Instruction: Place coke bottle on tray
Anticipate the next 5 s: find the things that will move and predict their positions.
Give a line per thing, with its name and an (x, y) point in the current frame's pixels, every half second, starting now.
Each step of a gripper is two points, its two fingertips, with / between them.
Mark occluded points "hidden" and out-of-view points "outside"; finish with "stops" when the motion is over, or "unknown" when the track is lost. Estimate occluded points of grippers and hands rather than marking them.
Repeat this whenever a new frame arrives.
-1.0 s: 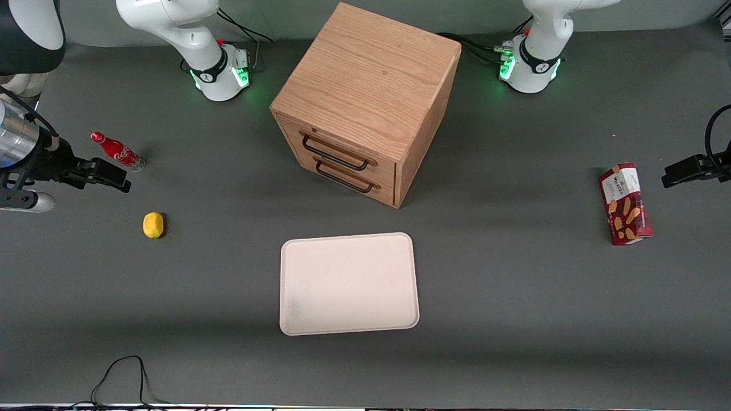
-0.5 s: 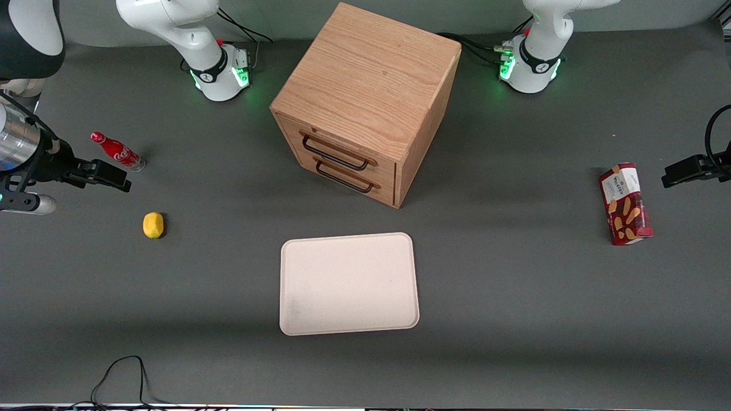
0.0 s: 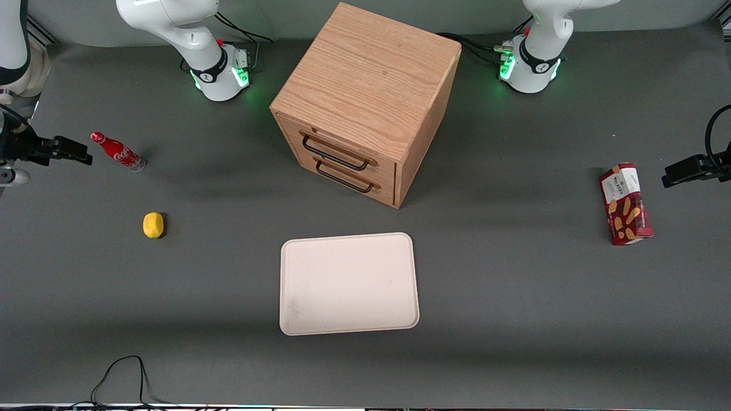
red coke bottle: (119, 152) (119, 152) (119, 152) (119, 152) (119, 152) (122, 153) (118, 157) (101, 156) (80, 170) (121, 210) (197, 252)
gripper: (51, 162)/(90, 161) (66, 139)/(99, 134) (81, 139)/(110, 134) (88, 138)/(116, 134) (94, 140)/(115, 136) (101, 141)/(111, 139) (98, 143)/(107, 141) (75, 142)/(87, 139) (49, 157)/(63, 153) (74, 194)/(90, 189) (177, 242)/(191, 236)

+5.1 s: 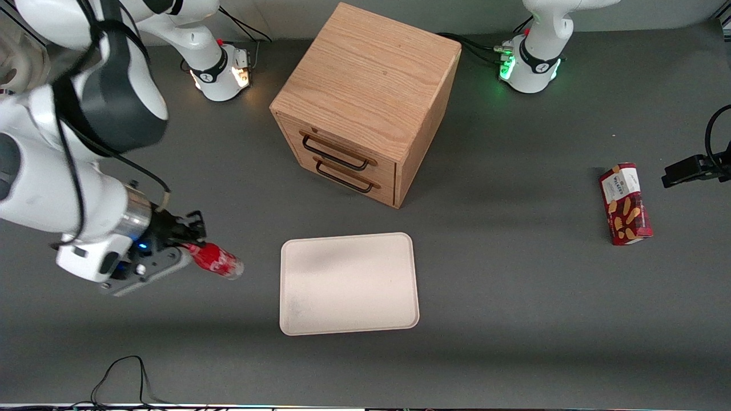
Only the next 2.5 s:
red coke bottle: (214, 259) (269, 296) (290, 312) stops
gripper: (191, 251)/(204, 244) (247, 286)/(259, 280) (270, 303)/(281, 296) (273, 304)/(284, 299) (264, 311)/(293, 299) (231, 312)/(268, 298)

